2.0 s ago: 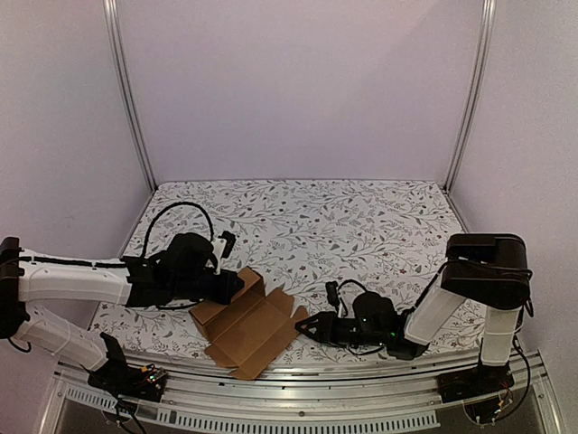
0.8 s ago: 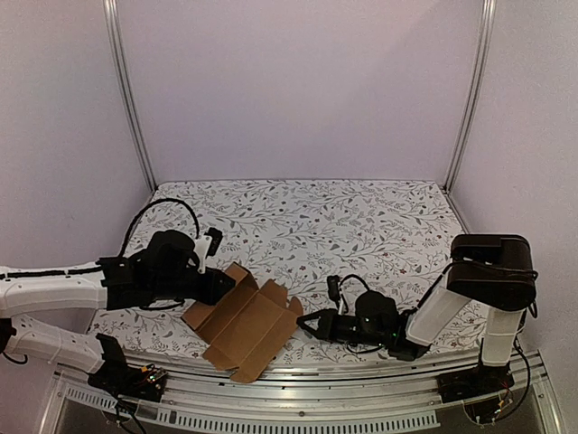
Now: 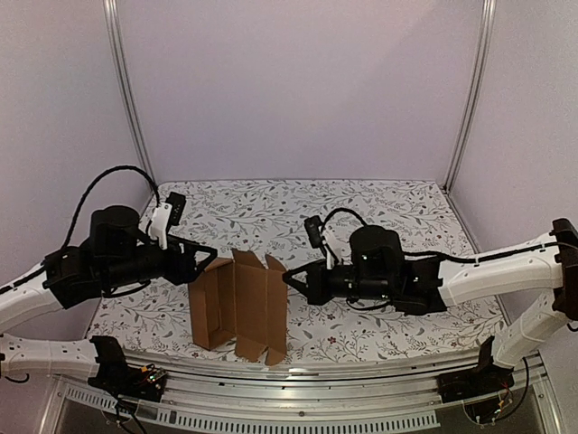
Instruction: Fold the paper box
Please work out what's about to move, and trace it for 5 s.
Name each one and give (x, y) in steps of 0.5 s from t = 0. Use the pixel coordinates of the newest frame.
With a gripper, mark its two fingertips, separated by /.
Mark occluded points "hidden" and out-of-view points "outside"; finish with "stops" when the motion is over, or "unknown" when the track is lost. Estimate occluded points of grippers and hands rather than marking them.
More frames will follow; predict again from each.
brown cardboard box: (238, 306) (262, 297) (270, 307) (282, 309) (284, 309) (284, 308) (279, 310) (268, 315) (256, 320) stops
robot's left gripper: (199, 246)/(216, 252) (200, 239)/(217, 246) (216, 259)/(232, 264) (220, 275)/(233, 279) (225, 274)/(238, 278) (233, 279)/(244, 283) (226, 278)/(232, 280) (210, 293)/(215, 293) (208, 316)/(212, 316) (210, 318)/(215, 319) (201, 326)/(203, 326)
robot's right gripper: (284, 277)/(284, 277) (293, 256)/(293, 256) (301, 248)/(301, 248) (291, 259)/(291, 259) (309, 252)/(311, 248) (355, 272)/(359, 268) (340, 277)/(344, 273) (327, 273)/(330, 270) (326, 272)/(332, 266) (331, 282)/(341, 270) (343, 300)/(352, 292)

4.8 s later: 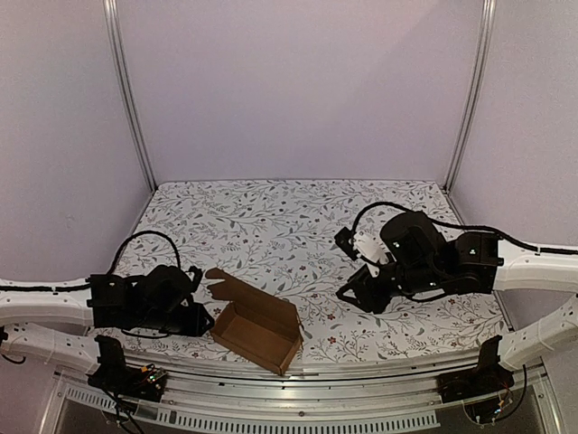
brown cardboard box: (256, 323) (256, 323) (256, 323) (257, 320) (267, 307) (289, 290) (297, 288) stops
robot's left gripper: (207, 323)/(213, 323) (197, 328)/(197, 328) (206, 326)/(206, 326) (212, 330)/(212, 330) (229, 327)/(229, 327) (252, 314)/(252, 314) (255, 314)/(255, 314) (233, 304)/(233, 304) (223, 283)/(225, 283) (225, 277)/(233, 279) (225, 276)/(233, 278)
robot's right gripper: (338, 294)/(348, 283) (341, 311)/(342, 311) (314, 348)/(314, 348) (302, 354)/(302, 354) (309, 332)/(309, 332) (329, 310)/(329, 310) (345, 304)/(345, 304) (367, 288)/(370, 287) (364, 273)/(370, 271) (350, 284)/(358, 278) (344, 282)/(350, 278)

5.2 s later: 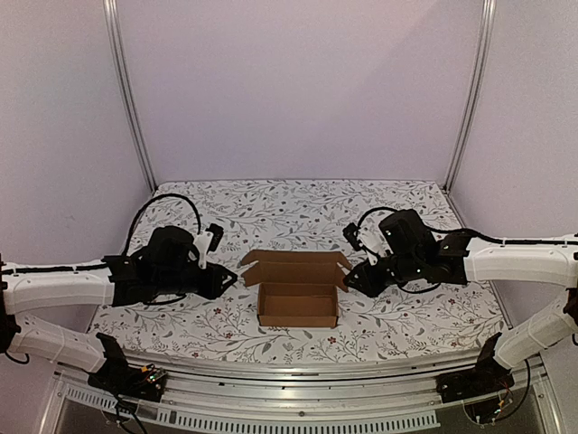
brown cardboard box: (297, 288) (297, 279) (296, 278) (296, 277) (296, 277) (296, 277) (295, 272) (298, 264) stops
robot's left gripper: (227, 275)/(236, 277) (236, 269)/(245, 272) (242, 262)/(253, 266) (242, 249)/(253, 254) (246, 247)/(257, 252) (250, 247)/(256, 250) (255, 250)/(256, 250) (253, 254)/(253, 254) (256, 263)/(256, 263) stops
robot's right gripper: (345, 281)/(349, 279) (346, 280)/(346, 280) (344, 281)/(344, 281) (344, 280)/(344, 280) (344, 280)/(344, 280) (344, 280)/(344, 280) (344, 280)/(344, 280) (344, 280)/(345, 279) (350, 267)/(365, 253) (343, 247)/(358, 234) (337, 244)/(342, 240)

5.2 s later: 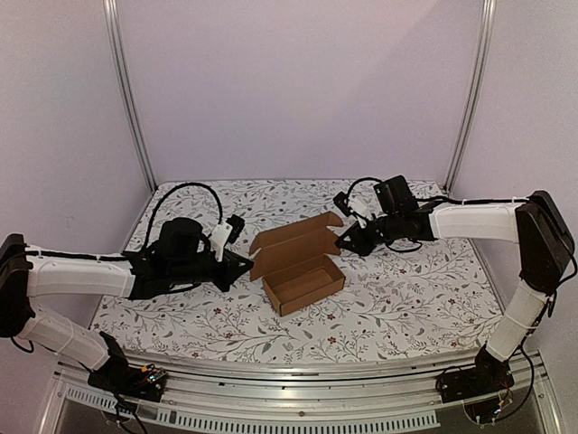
brown cardboard box: (299, 264) (299, 265) (301, 269) (305, 280) (308, 285) (313, 290) (317, 295) (322, 301) (322, 309) (327, 314) (331, 317)
robot's left gripper: (252, 265)/(252, 265) (252, 265)/(252, 265) (258, 264)/(258, 264) (266, 276)/(266, 276) (269, 278)/(269, 278) (274, 285)/(274, 285) (278, 296)/(278, 296) (280, 299)/(280, 300) (278, 304)/(278, 304) (287, 303)/(287, 303) (289, 309)/(290, 309)
robot's right gripper: (337, 243)/(339, 242) (337, 246)/(337, 246) (336, 257)/(336, 257) (339, 272)/(339, 272) (341, 279)/(341, 279) (343, 285)/(343, 285) (346, 290)/(353, 286) (355, 289)/(370, 281) (362, 267)/(376, 256) (339, 265)/(350, 257) (332, 279)/(337, 276)

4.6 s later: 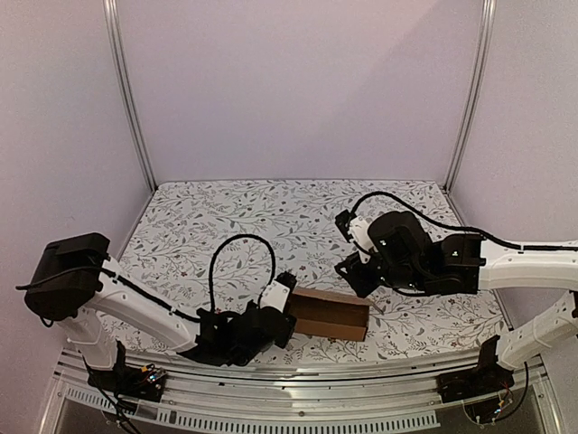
brown cardboard box: (329, 315) (331, 318) (333, 323) (331, 325) (320, 327) (318, 328) (321, 329) (322, 330) (326, 331) (325, 334) (323, 341)
robot's left gripper: (288, 305)/(288, 305) (291, 310)/(291, 310) (290, 312)/(306, 322) (285, 320)/(302, 332) (277, 317)/(287, 324) (268, 306)/(275, 311) (256, 273)/(259, 273) (282, 309)/(282, 309) (293, 315)/(293, 315) (282, 311)/(282, 311) (291, 275)/(291, 275)
robot's right gripper: (337, 269)/(346, 262) (332, 287)/(336, 285) (335, 301)/(336, 300) (335, 302)/(335, 301) (329, 305)/(329, 305) (325, 305)/(325, 305) (331, 306)/(331, 306) (333, 306)/(333, 306) (335, 308)/(335, 308) (335, 309)/(335, 309) (334, 314)/(334, 314)

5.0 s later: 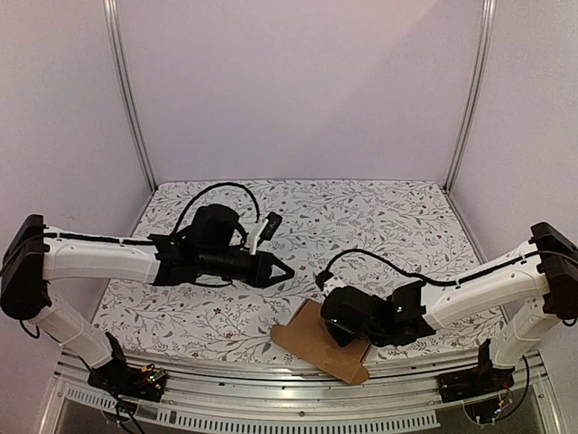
brown cardboard box: (323, 342) (327, 339) (327, 339) (327, 340) (322, 340) (312, 336) (299, 328) (290, 319) (284, 309) stops
robot's left gripper: (293, 275)/(293, 275) (302, 298)/(303, 298) (290, 296)/(303, 303) (291, 305)/(306, 313) (293, 310)/(306, 316) (289, 313)/(296, 316) (270, 309)/(274, 309) (246, 306)/(249, 306) (236, 300)/(239, 299) (236, 296)/(241, 294) (237, 303)/(251, 300)
robot's right gripper: (334, 314)/(334, 314) (341, 306)/(344, 304) (349, 323)/(383, 302) (356, 340)/(393, 328) (353, 348)/(389, 346) (348, 332)/(378, 337) (325, 316)/(351, 321) (301, 287)/(323, 292) (308, 272)/(333, 272) (318, 280)/(339, 279) (313, 288)/(325, 289)

